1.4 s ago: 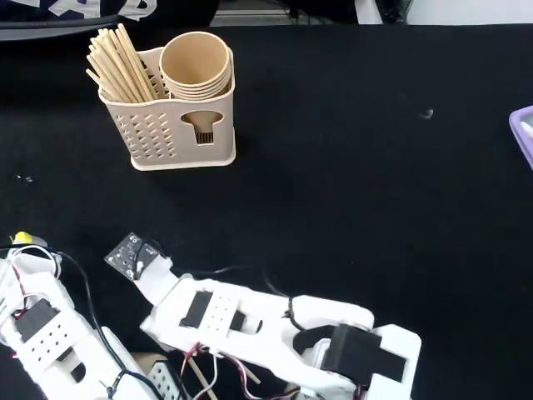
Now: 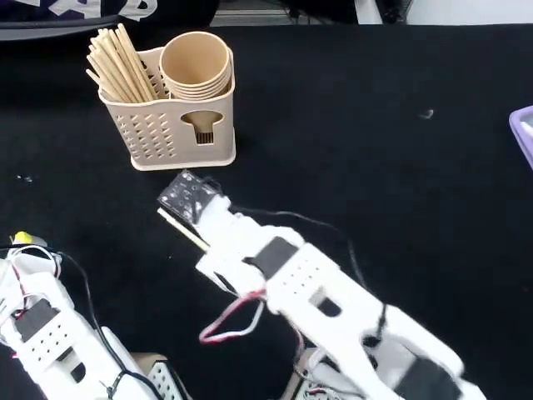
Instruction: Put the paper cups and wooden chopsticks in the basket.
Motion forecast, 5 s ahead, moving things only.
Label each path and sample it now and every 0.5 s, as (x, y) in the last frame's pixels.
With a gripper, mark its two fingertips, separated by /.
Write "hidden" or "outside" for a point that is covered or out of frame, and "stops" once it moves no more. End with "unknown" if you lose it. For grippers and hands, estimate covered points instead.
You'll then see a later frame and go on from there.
wooden chopstick: (202, 244) (174, 139) (153, 77) (143, 77) (133, 77) (133, 77) (147, 78) (155, 78) stops
left gripper: (21, 235)/(12, 240) (67, 216)/(58, 222) (96, 204)/(87, 211) (98, 205)/(89, 212) (101, 206)/(92, 213) (106, 209)/(97, 215) (115, 215)/(105, 219) (128, 227)/(118, 230) (141, 250)/(131, 252) (138, 267)/(128, 268) (129, 269)/(119, 271)
right gripper: (213, 259)/(220, 252) (178, 156)/(188, 148) (149, 86)/(161, 78) (127, 67)/(140, 62) (106, 48)/(119, 45) (123, 55)/(136, 53) (199, 101)/(210, 97) (279, 158)/(289, 153) (323, 211)/(331, 207) (315, 233)/(324, 230) (334, 255)/(343, 253)

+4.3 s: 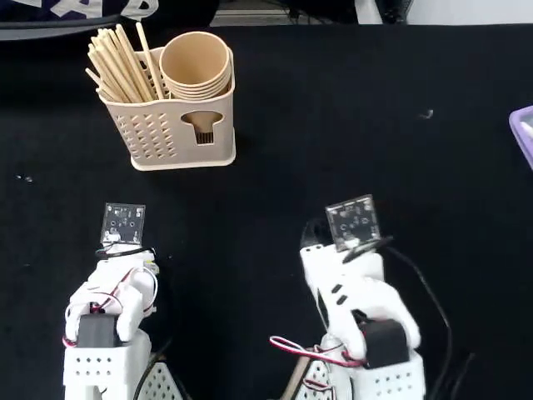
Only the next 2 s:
left gripper: (142, 266)/(132, 267) (132, 268)/(122, 270) (123, 271)/(113, 273) stops
right gripper: (308, 224)/(316, 221) (326, 246)/(335, 244) (345, 268)/(354, 267) (348, 270)/(357, 270) (351, 272)/(360, 272)

